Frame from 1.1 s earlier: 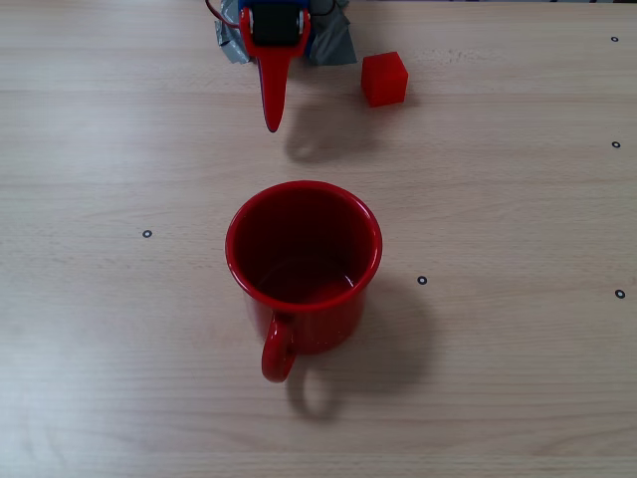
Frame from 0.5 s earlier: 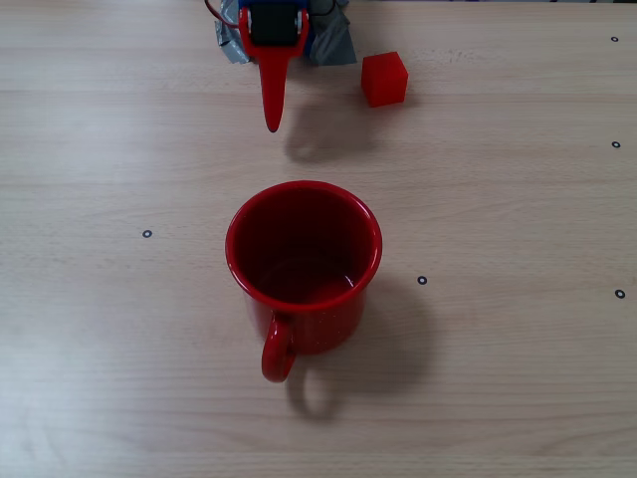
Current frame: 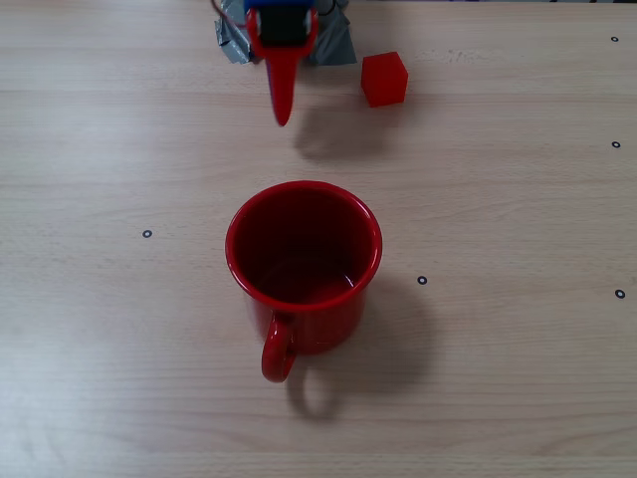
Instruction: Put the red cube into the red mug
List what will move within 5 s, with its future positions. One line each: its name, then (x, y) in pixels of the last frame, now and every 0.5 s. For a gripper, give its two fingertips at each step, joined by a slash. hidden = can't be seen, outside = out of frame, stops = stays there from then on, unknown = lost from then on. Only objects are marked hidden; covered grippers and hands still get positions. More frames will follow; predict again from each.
red cube: (384, 80) (384, 80) (384, 80) (384, 80) (384, 80) (384, 80) (384, 80) (384, 80) (384, 81) (388, 75) (396, 61)
red and blue gripper: (283, 123)/(282, 123) (346, 73)/(342, 72) outside (409, 27)/(388, 2) (410, 42)/(388, 15) (411, 69)/(386, 38) (416, 81)/(384, 50) (417, 92)/(378, 60) (409, 92)/(379, 65) (400, 81)/(381, 61) (407, 67)/(389, 47)

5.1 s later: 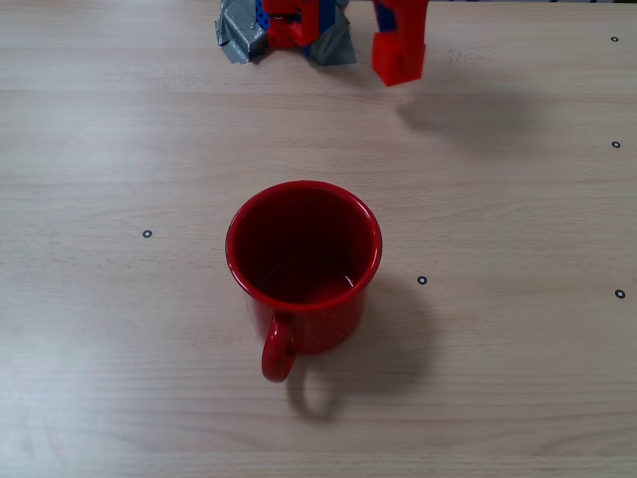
red cube: (398, 58) (409, 49) (351, 54) (308, 115) (312, 187) (302, 227) (292, 268) (287, 290) stops
red and blue gripper: (409, 63)/(391, 44) (419, 61)/(401, 42) (359, 67)/(342, 49) (313, 131)/(302, 109) (317, 201)/(311, 175) (322, 214)/(312, 181) (327, 226)/(313, 186) (326, 223)/(316, 197) (319, 164)/(317, 162) (310, 79)/(309, 82) (297, 78)/(298, 82)

